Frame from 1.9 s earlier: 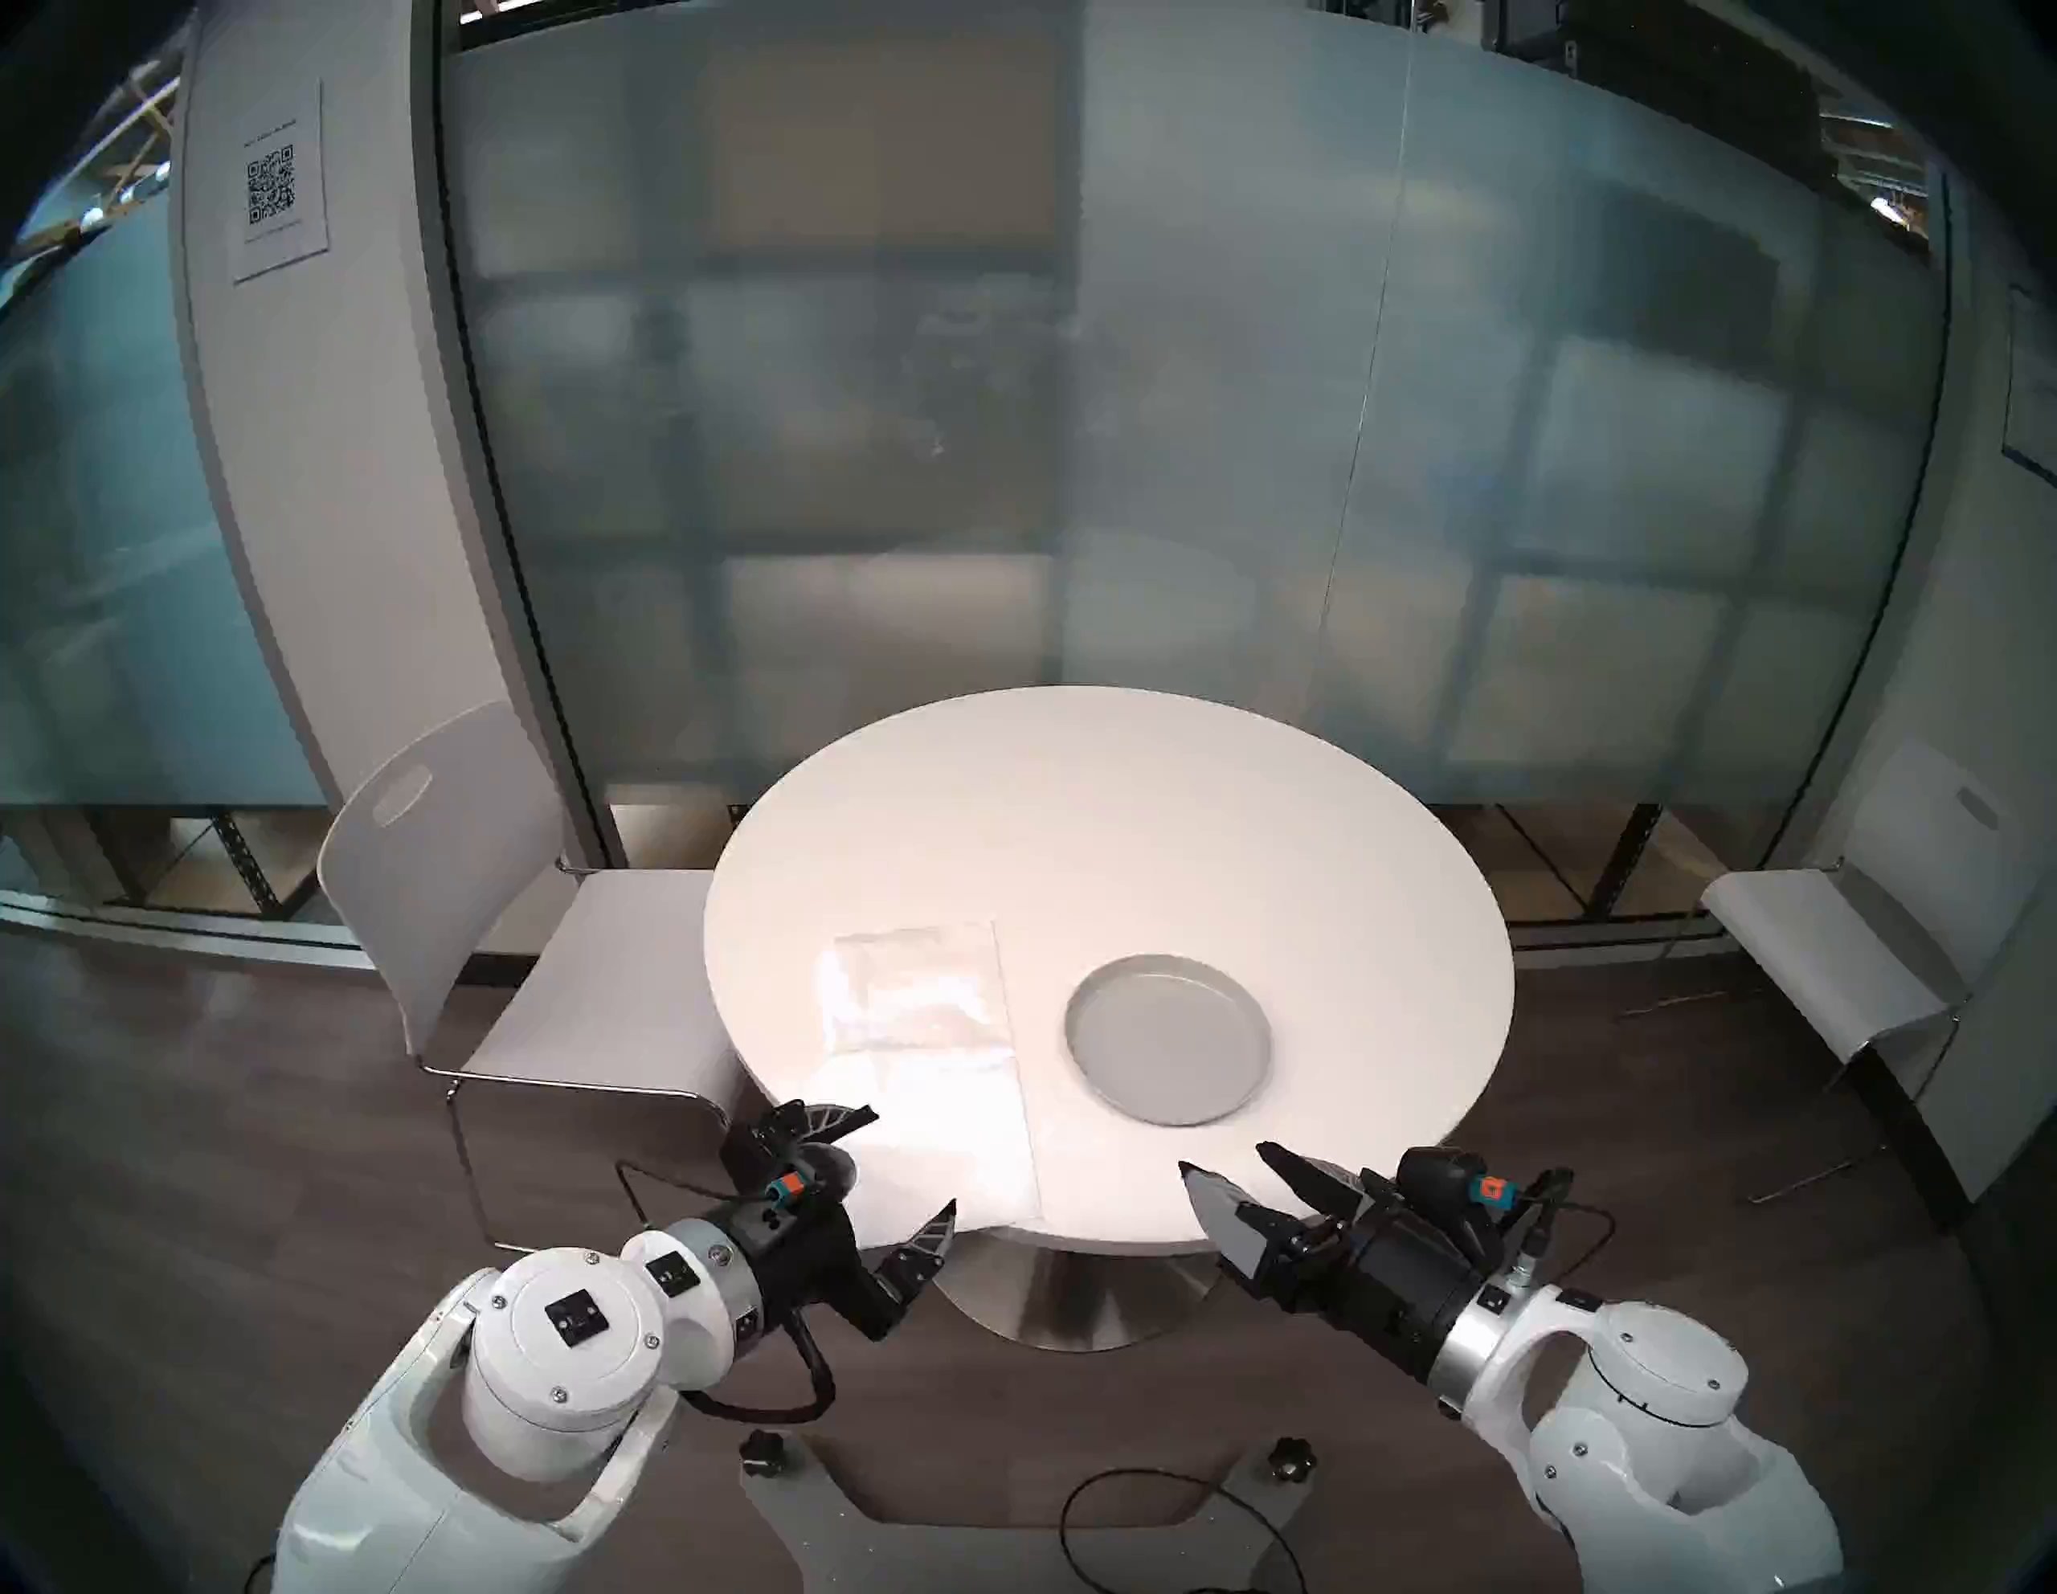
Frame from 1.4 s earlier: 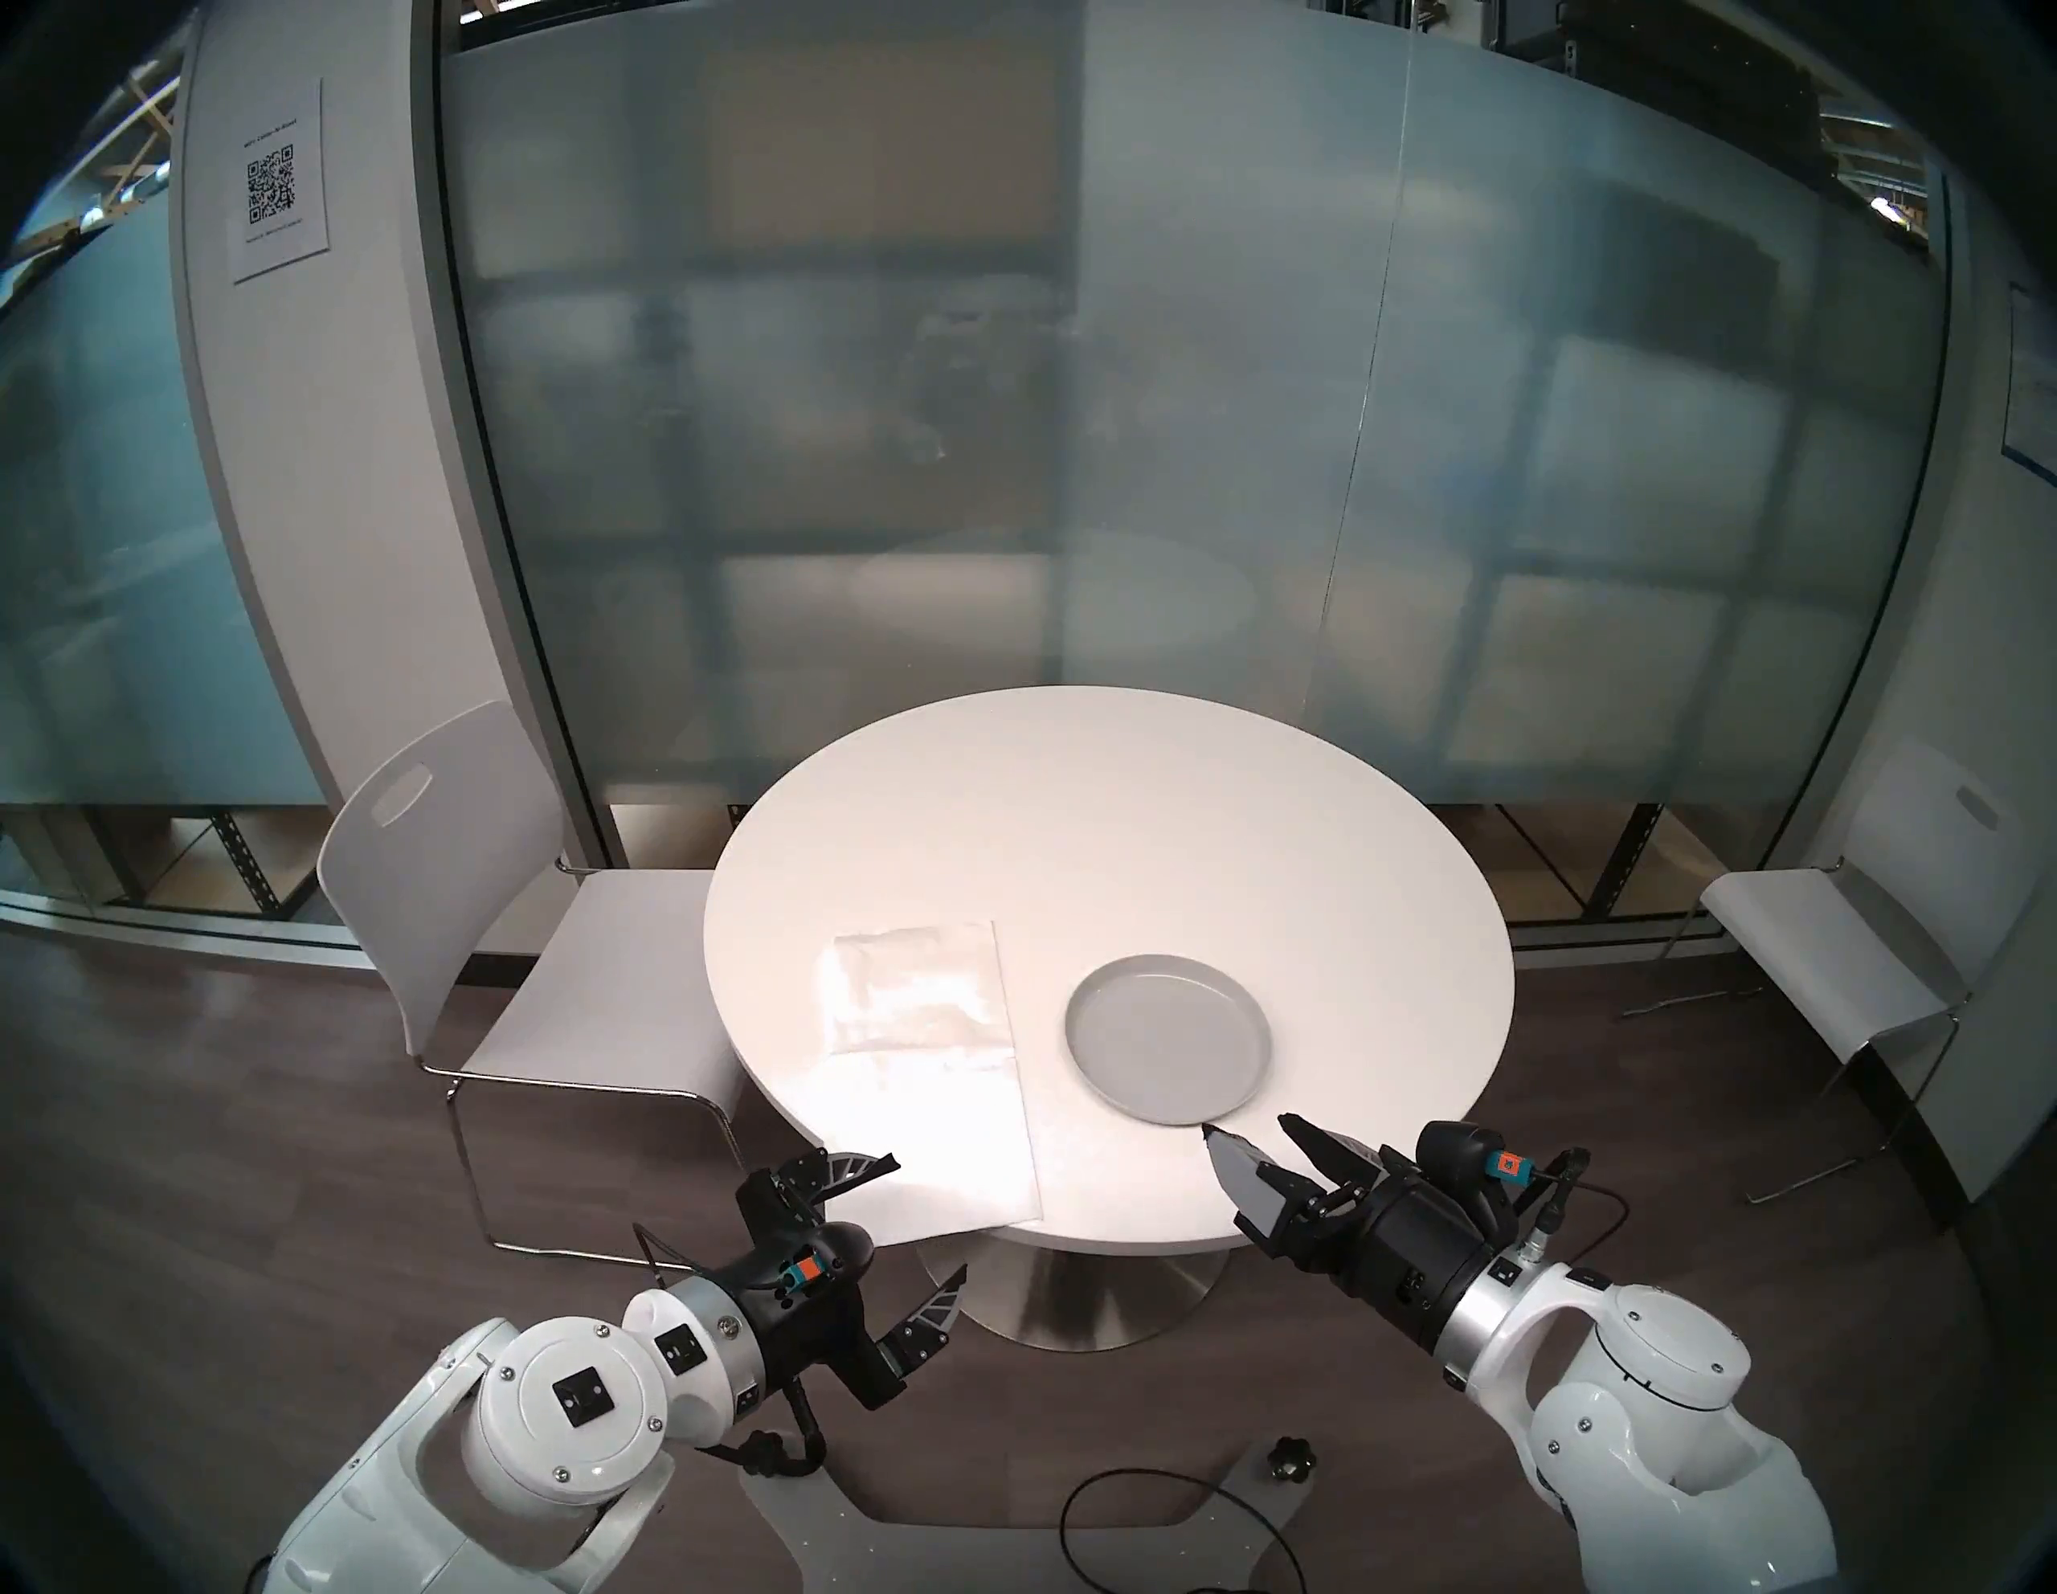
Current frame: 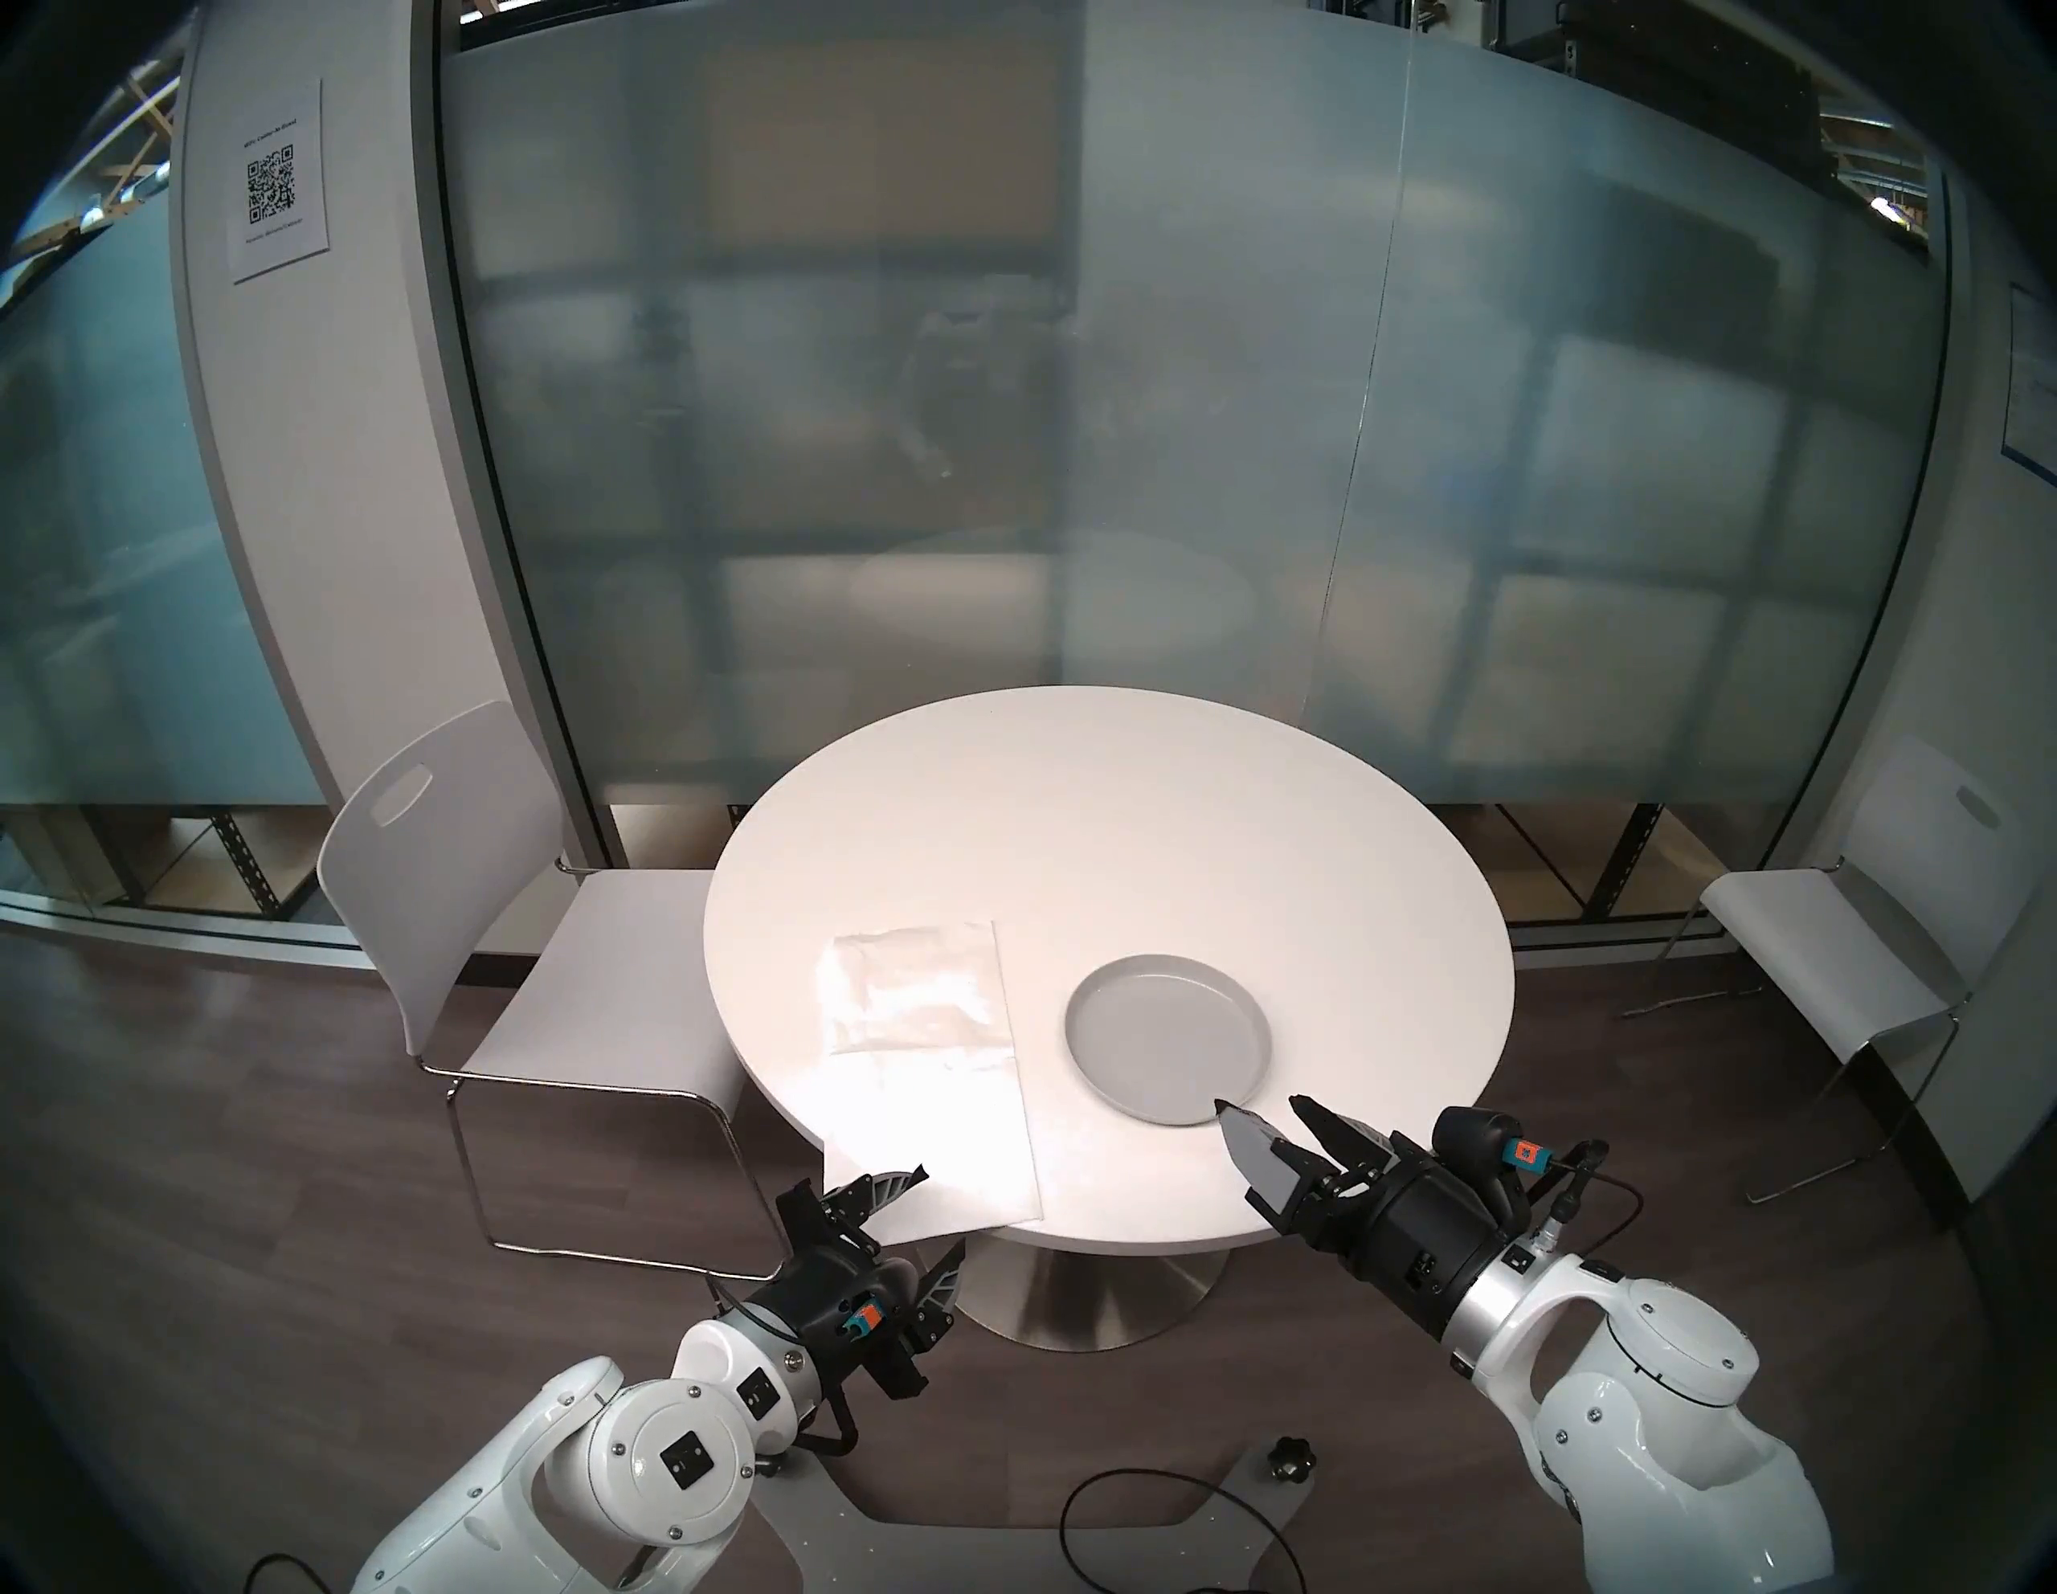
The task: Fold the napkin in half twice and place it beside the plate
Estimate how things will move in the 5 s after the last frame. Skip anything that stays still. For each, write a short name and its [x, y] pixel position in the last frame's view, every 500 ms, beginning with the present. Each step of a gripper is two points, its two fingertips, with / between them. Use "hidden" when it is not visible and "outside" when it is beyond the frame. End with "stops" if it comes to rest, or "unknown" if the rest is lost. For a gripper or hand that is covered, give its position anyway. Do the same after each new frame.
white paper napkin: [922, 1073] [922, 1073] [922, 1073] [919, 1069] [919, 1064] [919, 1057] [932, 1057] [986, 1092] [991, 1068] [1008, 1030] [1014, 1013]
robot's left gripper: [928, 1177]/[963, 1236] [927, 1169]/[964, 1236] [927, 1167]/[960, 1233] [927, 1165]/[955, 1225] [934, 1185]/[944, 1205] [953, 1164]/[955, 1168] [982, 1116]/[984, 1120] [1015, 1052]/[1017, 1057] [1020, 986]/[1022, 990] [1051, 913]/[1053, 918] [1052, 851]/[1055, 856]

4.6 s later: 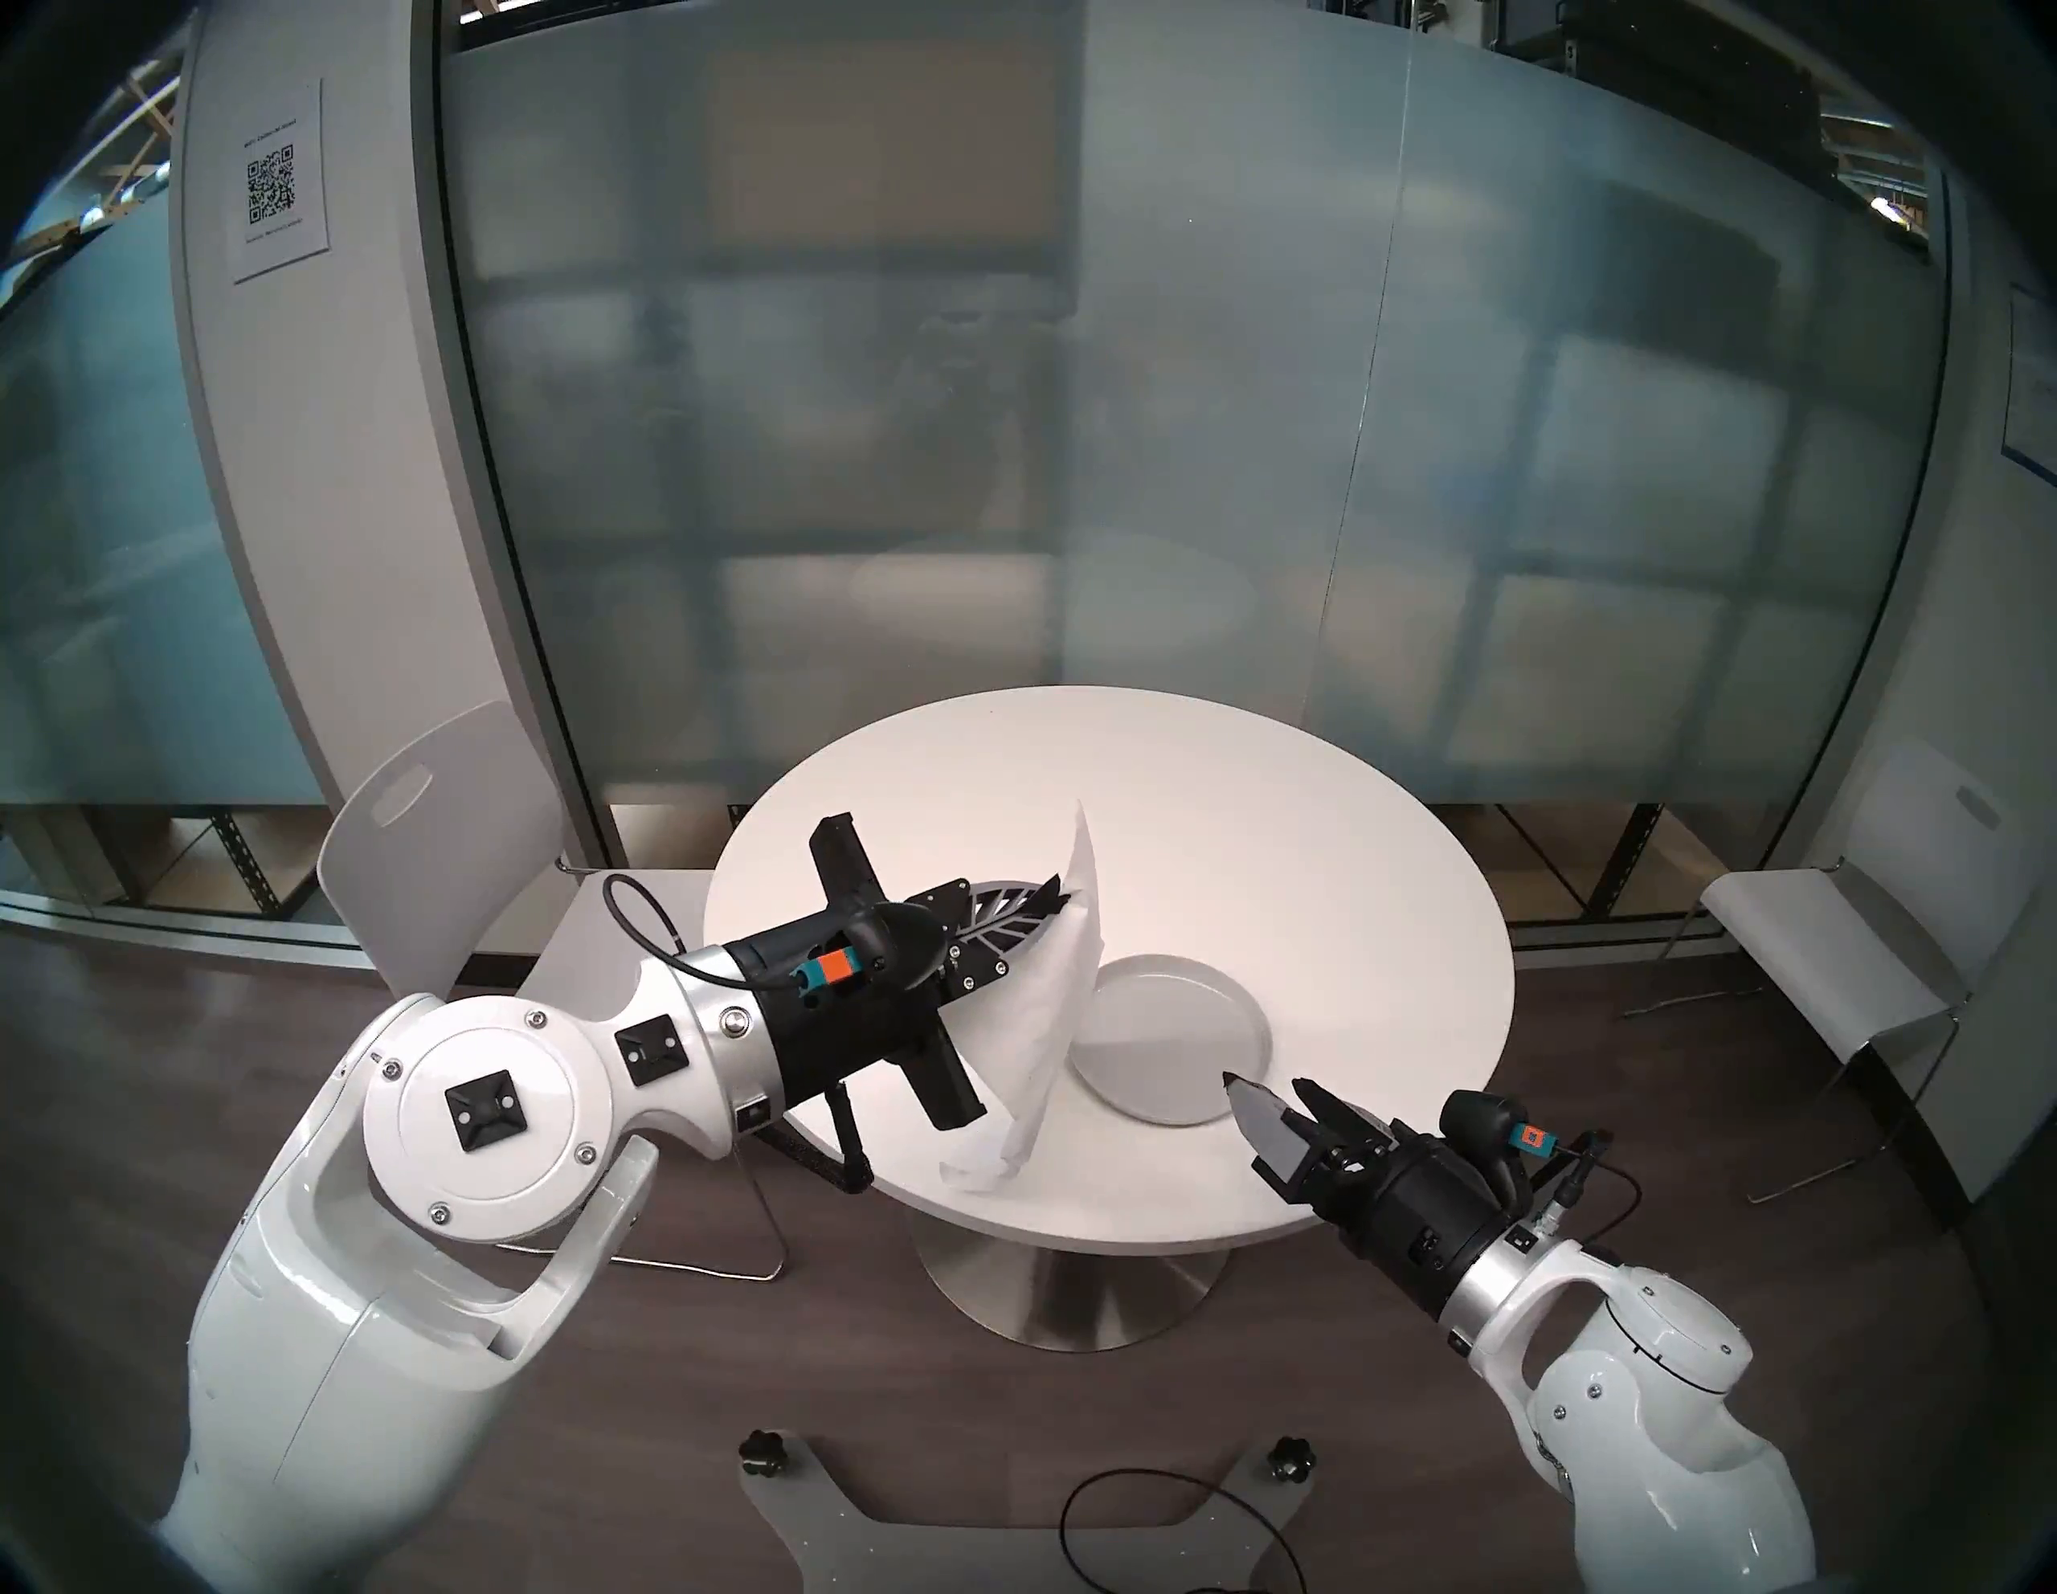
white paper napkin: [1012, 1022] [1015, 1010] [991, 1004] [953, 1012] [932, 1022] [920, 1027] [916, 1028] [926, 1028] [932, 1041] [932, 1051] [935, 1060]
robot's left gripper: [1060, 895]/[1063, 900] [1037, 851]/[1040, 855] [966, 832]/[968, 836] [917, 855]/[918, 859] [873, 861]/[875, 865] [880, 885]/[882, 889] [924, 940]/[926, 944] [909, 928]/[911, 932] [929, 949]/[930, 953] [920, 975]/[921, 978] [933, 1009]/[935, 1013]

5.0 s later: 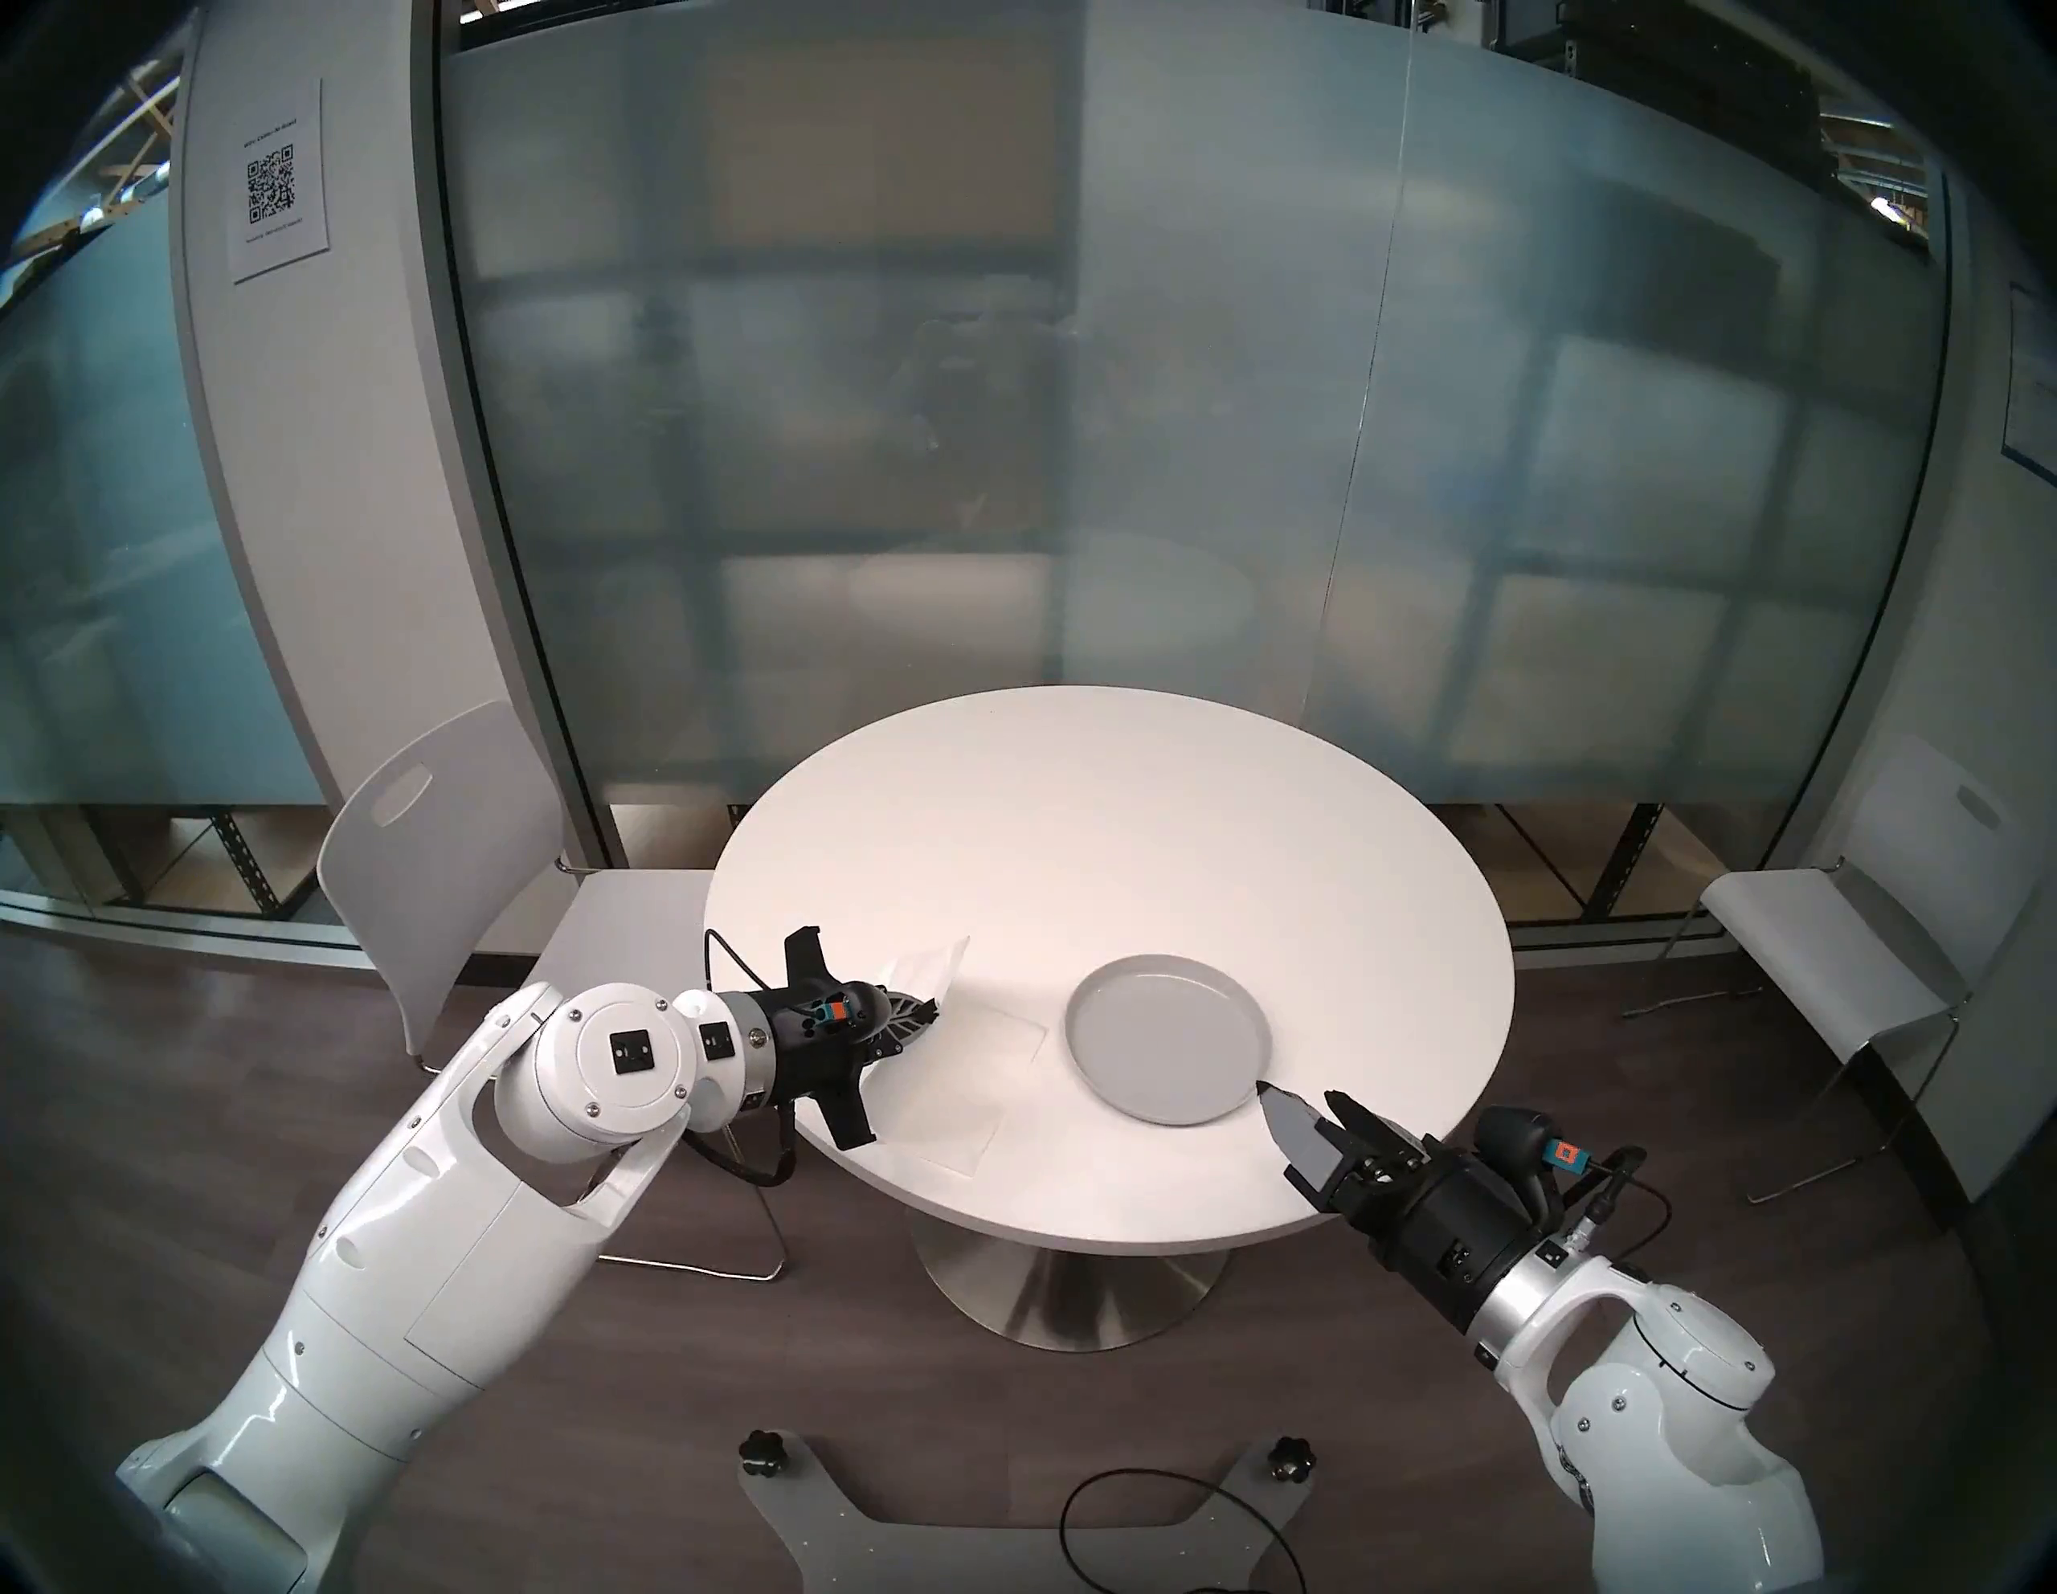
robot's left gripper: [933, 1009]/[935, 1013] [929, 1010]/[932, 1019] [935, 989]/[947, 1021] [933, 974]/[959, 1042] [945, 1045]/[948, 1054] [928, 1092]/[928, 1096] [923, 1129]/[924, 1133] [933, 1141]/[934, 1144] [956, 1146]/[957, 1149] [983, 1144]/[984, 1147] [972, 1078]/[983, 1118]

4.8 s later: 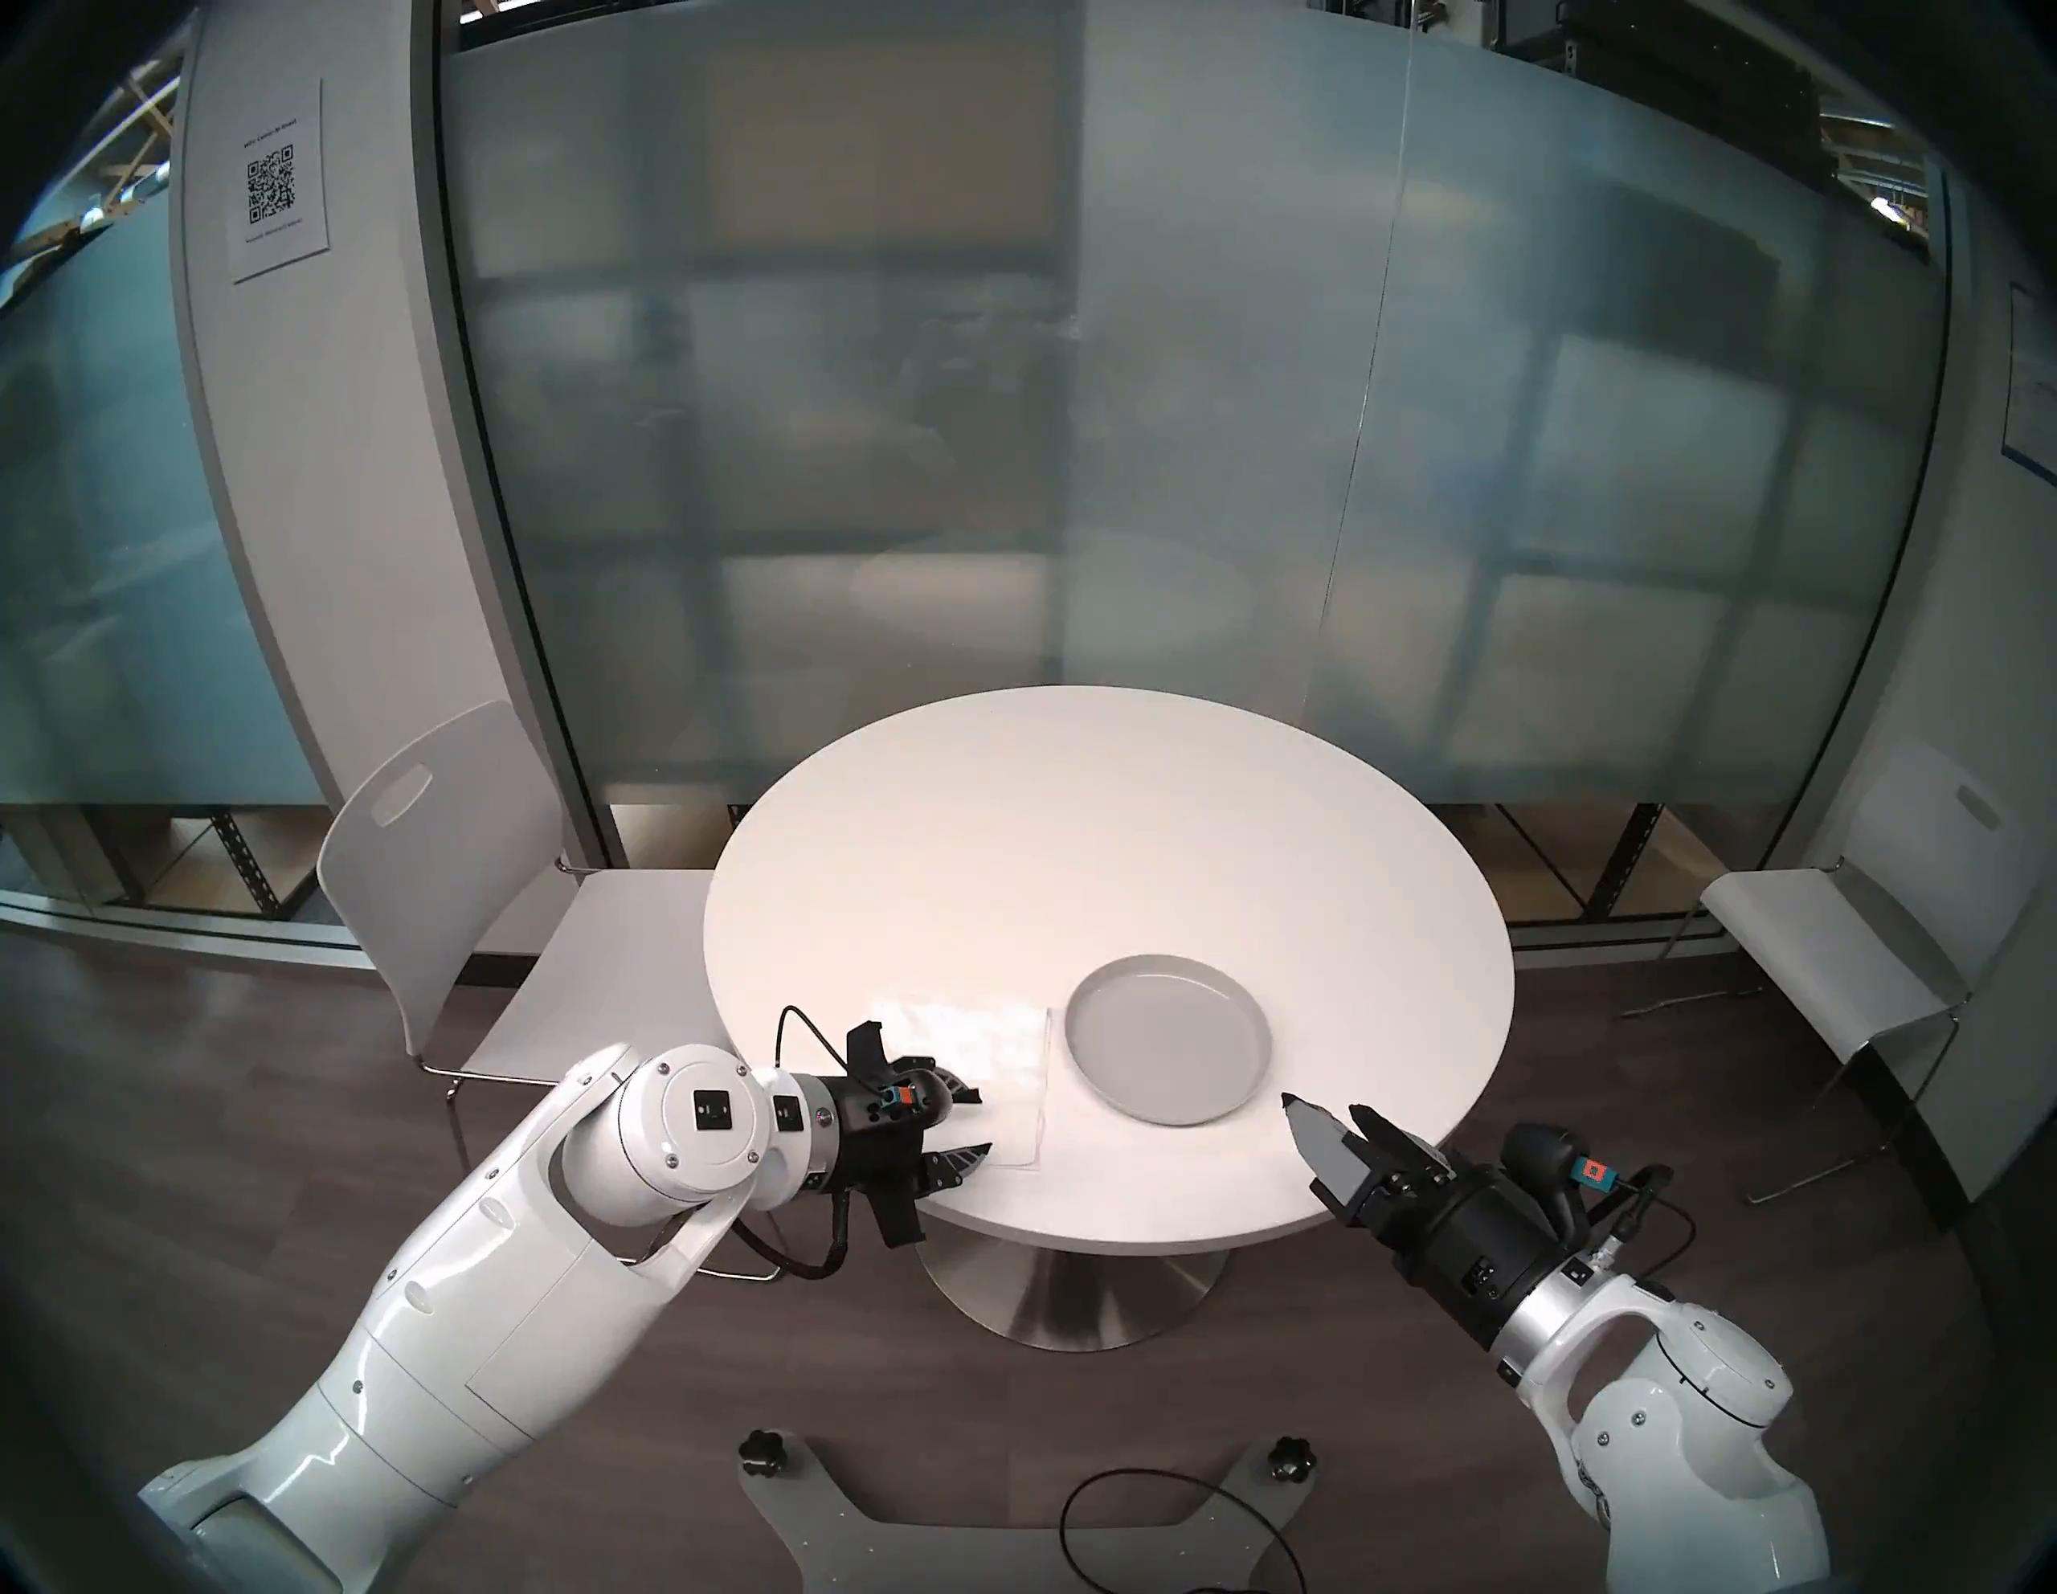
robot's left gripper: [983, 1119]/[985, 1125] [947, 962]/[985, 1052] [900, 801]/[978, 881] [877, 797]/[967, 868] [865, 809]/[957, 878] [848, 813]/[941, 880] [847, 809]/[940, 877] [856, 804]/[949, 876] [854, 798]/[948, 869] [835, 809]/[930, 878] [834, 806]/[928, 875]
robot's right gripper: [1348, 1114]/[1285, 1101] [1356, 1108]/[1290, 1098] [1340, 1095]/[1268, 1089] [1325, 1077]/[1249, 1075] [1266, 1067]/[1222, 1070] [1250, 1066]/[1206, 1070] [1223, 1054]/[1180, 1061] [1247, 1058]/[1195, 1068] [1232, 1052]/[1176, 1062] [1208, 1051]/[1155, 1062] [1206, 1027]/[1152, 1038]

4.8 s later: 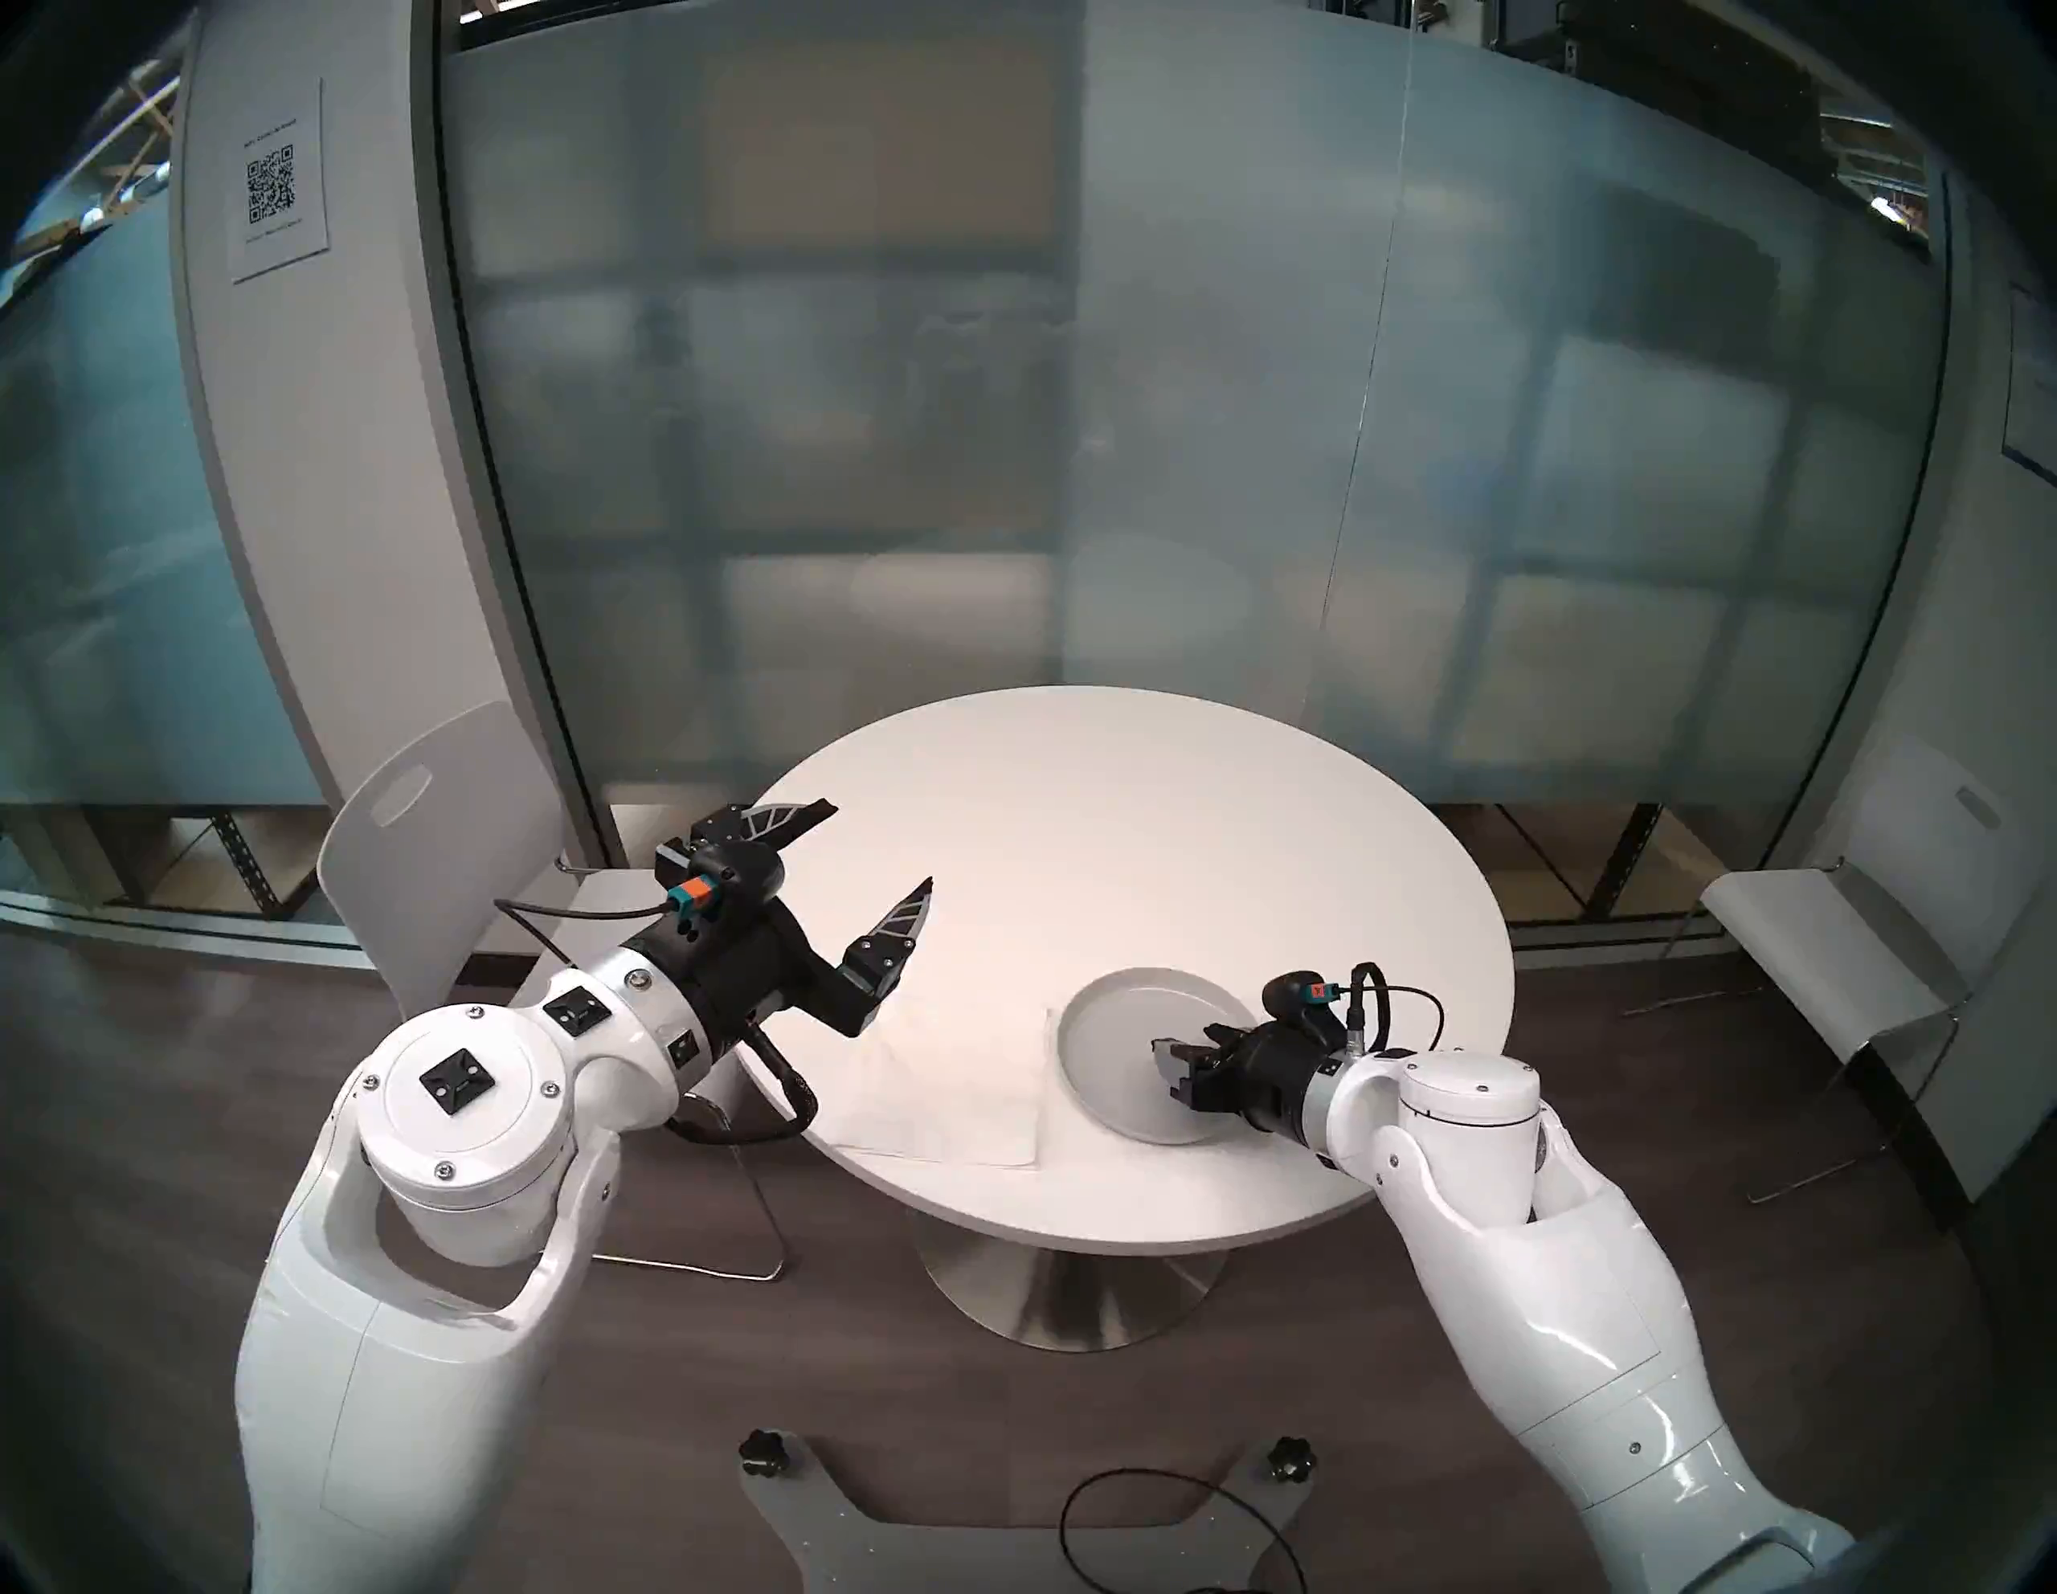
round gray plate: [1160, 1054] [1166, 1054] [1167, 1054] [1167, 1054] [1167, 1054] [1180, 1062] [1198, 1071] stops
robot's right gripper: [1207, 1034]/[1152, 1046] [1212, 1042]/[1158, 1055] [1234, 1043]/[1180, 1058] [1239, 1062]/[1185, 1076] [1215, 1060]/[1160, 1075] [1226, 1075]/[1172, 1090] [1237, 1098]/[1184, 1115] [1250, 1031]/[1194, 1047] [1315, 953]/[1245, 964] [1374, 977]/[1285, 985] [1380, 1003]/[1290, 1011]

